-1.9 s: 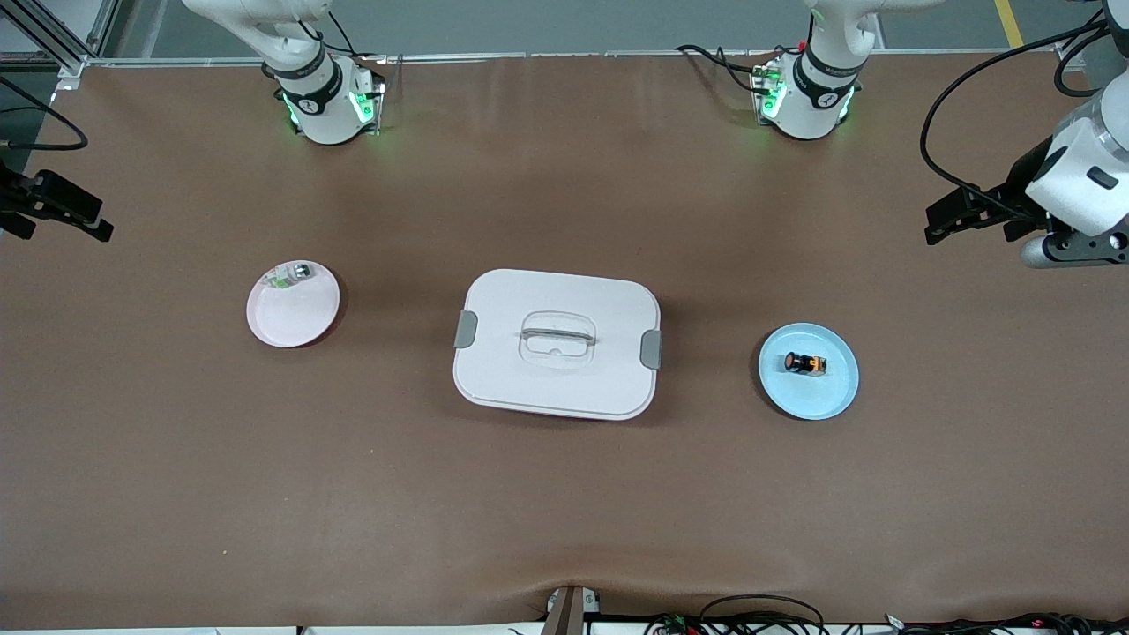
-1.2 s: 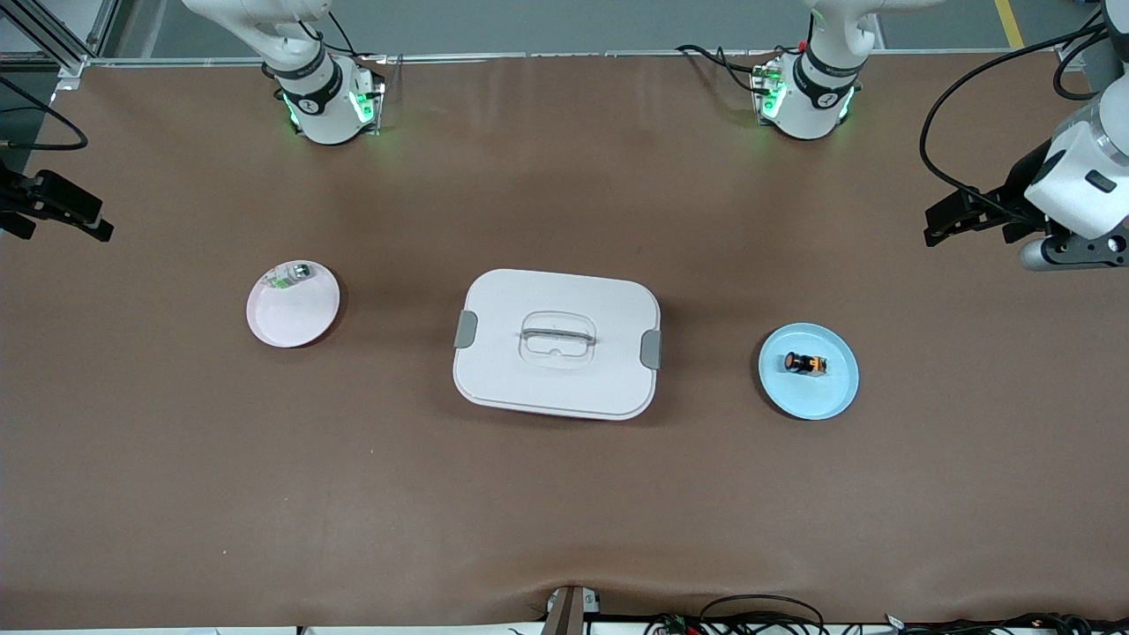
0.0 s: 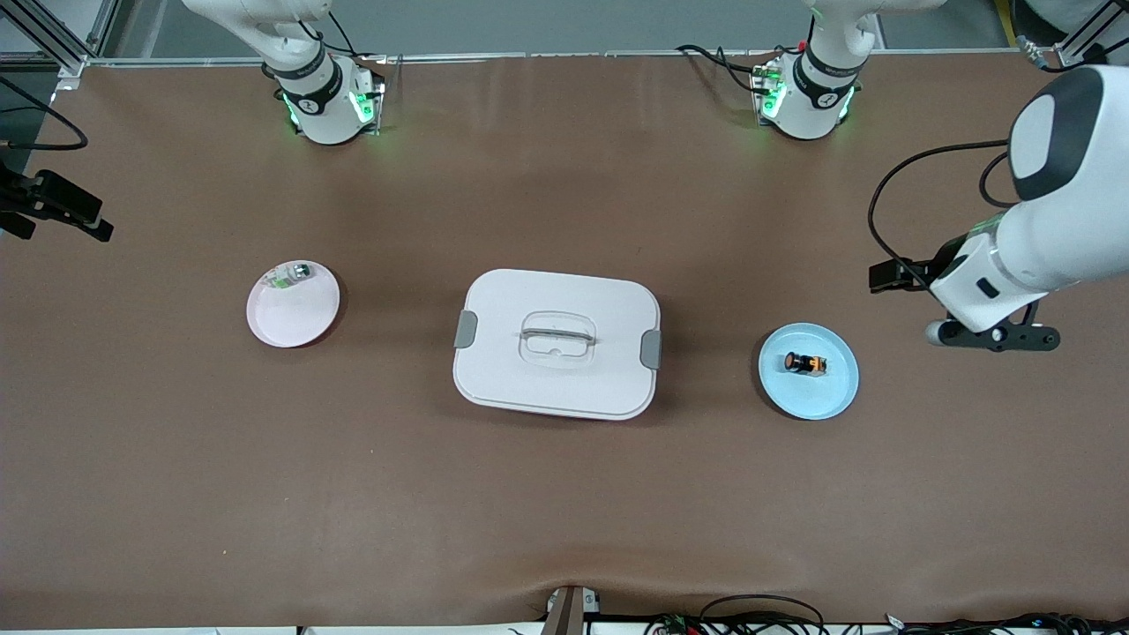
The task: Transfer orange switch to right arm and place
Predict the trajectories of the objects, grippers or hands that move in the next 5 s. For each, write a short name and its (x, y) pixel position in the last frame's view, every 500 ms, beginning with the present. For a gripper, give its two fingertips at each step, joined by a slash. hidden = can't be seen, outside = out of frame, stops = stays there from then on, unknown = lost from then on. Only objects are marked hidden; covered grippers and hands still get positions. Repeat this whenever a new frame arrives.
orange and black switch: (806, 365) (806, 365) (806, 365) (806, 365) (806, 365) (806, 365) (806, 365) (806, 365) (817, 370) (785, 373) (705, 354)
robot's left gripper: (875, 288)/(939, 291) (838, 335)/(898, 337) (821, 372)/(873, 371) (797, 369)/(845, 371) (798, 356)/(844, 361) (788, 357)/(833, 365) (784, 361)/(829, 369) (786, 362)/(819, 368) (798, 368)/(833, 374) (771, 379)/(806, 379) (679, 361)/(711, 345)
robot's right gripper: (35, 232)/(108, 234) (35, 232)/(108, 234) (35, 232)/(108, 234) (35, 232)/(108, 234) (35, 232)/(108, 234) (35, 232)/(108, 234) (35, 232)/(108, 234) (36, 232)/(108, 234) (36, 232)/(108, 234) (60, 240)/(132, 240) (115, 239)/(186, 236)

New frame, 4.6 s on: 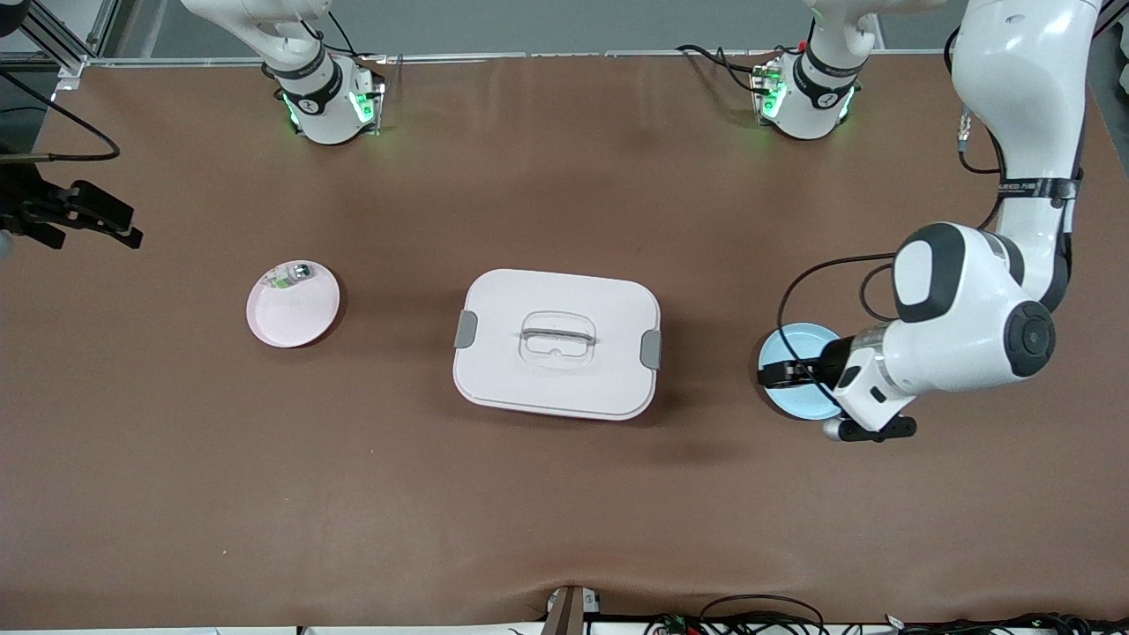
orange and black switch: (780, 374) (694, 351) (608, 329) (532, 305) (500, 277) (480, 259) (480, 258) (479, 258) stops
robot's left gripper: (760, 378)/(795, 376) (664, 356)/(696, 338) (574, 359)/(598, 330) (514, 329)/(532, 293) (485, 305)/(503, 267) (462, 283)/(481, 247) (463, 284)/(482, 248) (461, 282)/(480, 246) (460, 283)/(479, 246) (453, 276)/(473, 240) (453, 277)/(472, 241)
robot's right gripper: (66, 241)/(138, 241) (128, 237)/(199, 234) (260, 217)/(330, 216) (379, 221)/(440, 223) (420, 234)/(465, 235) (420, 238)/(463, 240) (432, 233)/(477, 233) (447, 232)/(493, 230) (450, 240)/(496, 240) (456, 247)/(502, 248) (470, 251)/(499, 252)

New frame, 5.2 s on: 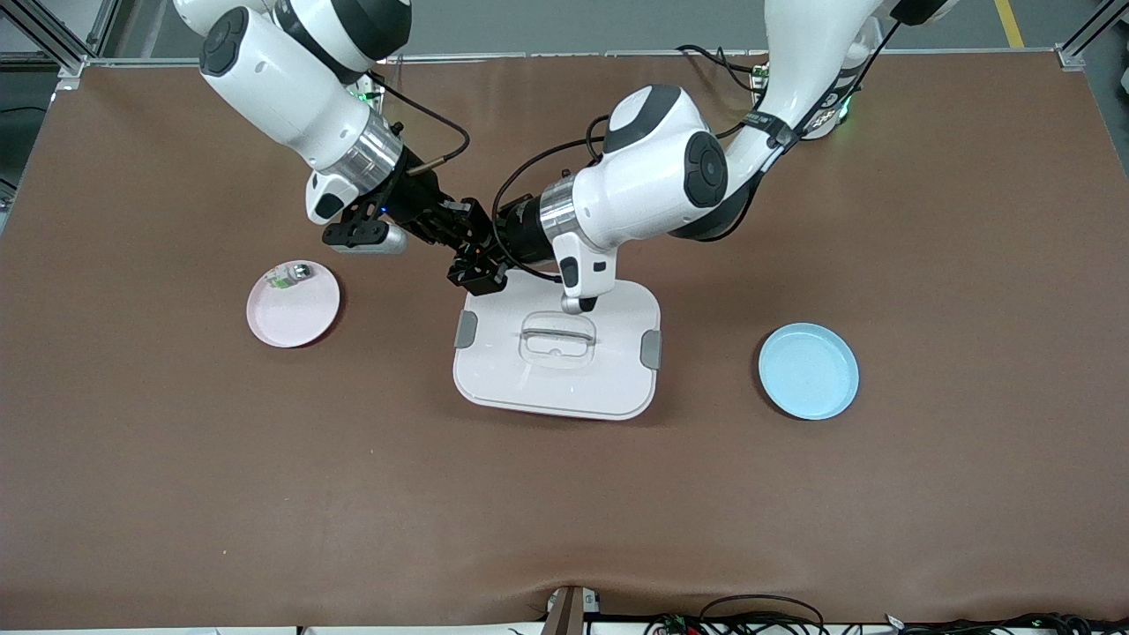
orange and black switch: (469, 258) (466, 263) (432, 270) (361, 277) (281, 287) (220, 302) (199, 318) (217, 327) (239, 325) (258, 321) (275, 317)
robot's left gripper: (452, 277)/(471, 241) (453, 280)/(473, 241) (476, 305)/(498, 253) (591, 350)/(610, 296) (725, 344)/(764, 300) (840, 328)/(894, 296) (857, 317)/(914, 290) (917, 307)/(986, 294) (939, 273)/(1013, 270) (932, 243)/(1009, 242) (954, 224)/(1031, 220)
robot's right gripper: (474, 253)/(496, 253) (475, 254)/(497, 254) (456, 252)/(478, 252) (358, 261)/(383, 254) (258, 290)/(284, 273) (193, 312)/(214, 290) (182, 326)/(199, 304) (204, 341)/(220, 320) (222, 338)/(234, 317) (244, 341)/(254, 321) (261, 328)/(270, 308)

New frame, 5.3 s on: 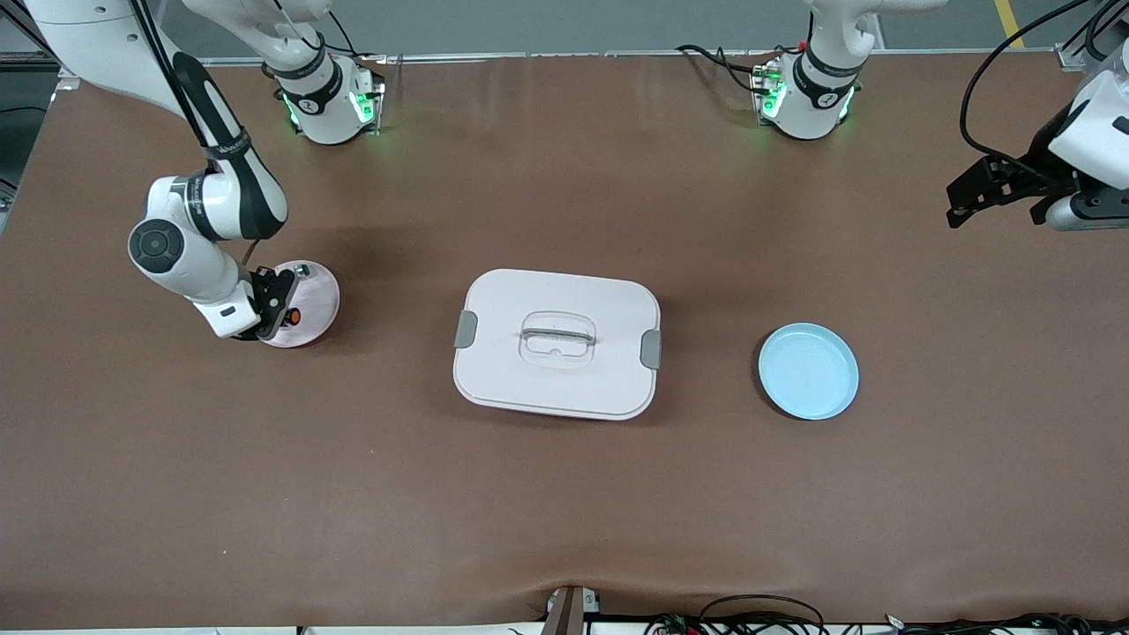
robot's right gripper: (267, 325)/(276, 305) (272, 323)/(280, 304) (279, 322)/(287, 303) (279, 323)/(287, 303) (264, 345)/(282, 303) (244, 361)/(260, 317) (237, 355)/(262, 314) (228, 350)/(267, 318) (220, 335)/(269, 332) (202, 336)/(253, 338) (183, 328)/(236, 332)

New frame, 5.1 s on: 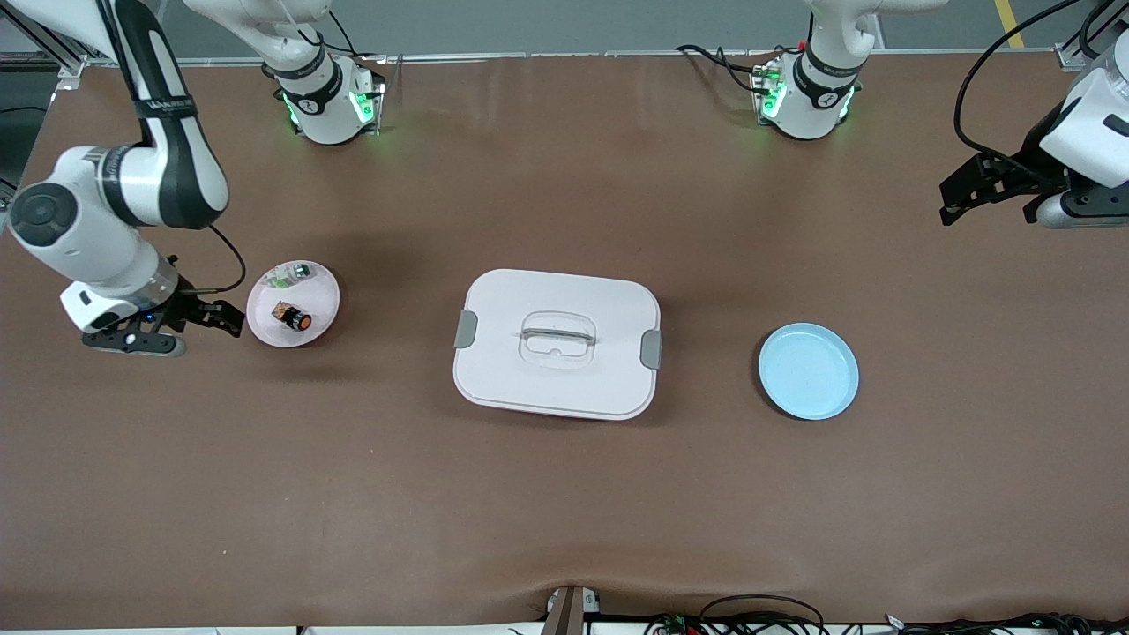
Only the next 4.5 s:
robot's right gripper: (181, 326)/(233, 330) (120, 310)/(180, 318) (78, 296)/(145, 304) (62, 286)/(130, 290) (61, 283)/(128, 285) (66, 283)/(134, 285) (65, 281)/(134, 284) (53, 271)/(122, 276) (41, 271)/(112, 276) (31, 270)/(103, 275)

